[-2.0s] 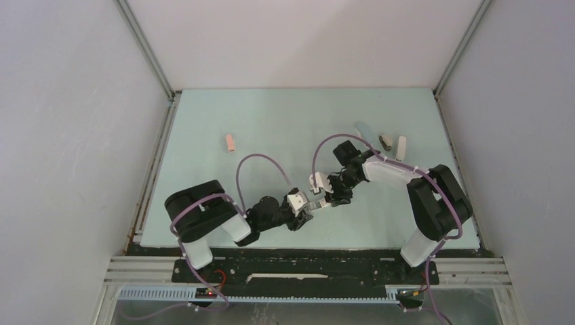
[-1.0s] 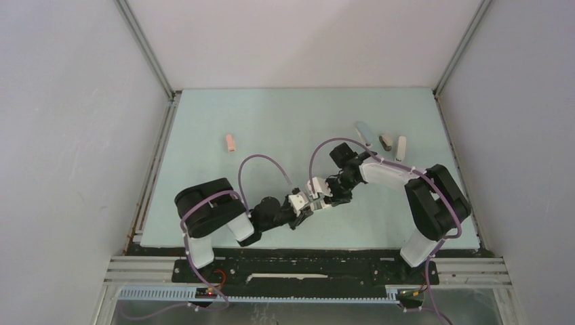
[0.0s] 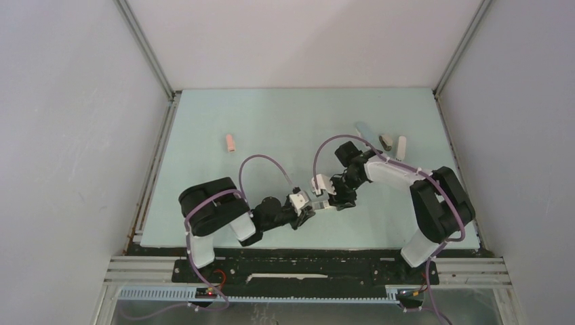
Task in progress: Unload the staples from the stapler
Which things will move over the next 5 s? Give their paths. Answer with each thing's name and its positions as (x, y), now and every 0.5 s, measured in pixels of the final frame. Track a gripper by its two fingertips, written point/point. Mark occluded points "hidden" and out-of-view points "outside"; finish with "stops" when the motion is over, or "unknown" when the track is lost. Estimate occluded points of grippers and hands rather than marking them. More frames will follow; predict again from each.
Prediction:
robot's left gripper: (313, 208)/(316, 212) (314, 208)/(316, 212) (315, 209)/(317, 212) (311, 202)/(318, 212) (302, 202)/(305, 204) (310, 207)/(311, 208) (312, 207)/(314, 208) stops
robot's right gripper: (337, 210)/(333, 198) (332, 210)/(330, 202) (332, 210)/(329, 203) (336, 209)/(332, 197) (343, 201)/(342, 197) (344, 204)/(344, 203) stops

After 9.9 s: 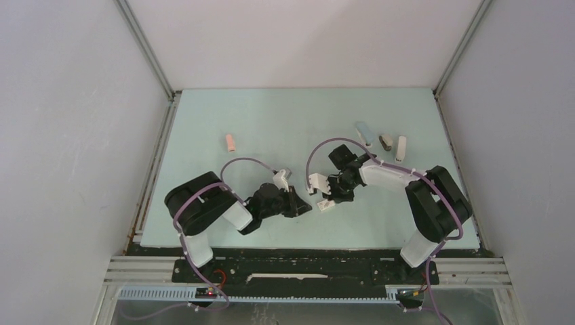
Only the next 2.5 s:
robot's left gripper: (311, 207)/(311, 207) (315, 207)/(316, 207) (301, 210)/(303, 210) (248, 171)/(270, 177) (197, 147)/(222, 144) (199, 153)/(224, 150)
robot's right gripper: (336, 202)/(336, 202) (332, 204)/(332, 204) (343, 197)/(343, 195) (373, 170)/(387, 148) (389, 143)/(413, 133) (388, 141)/(411, 136)

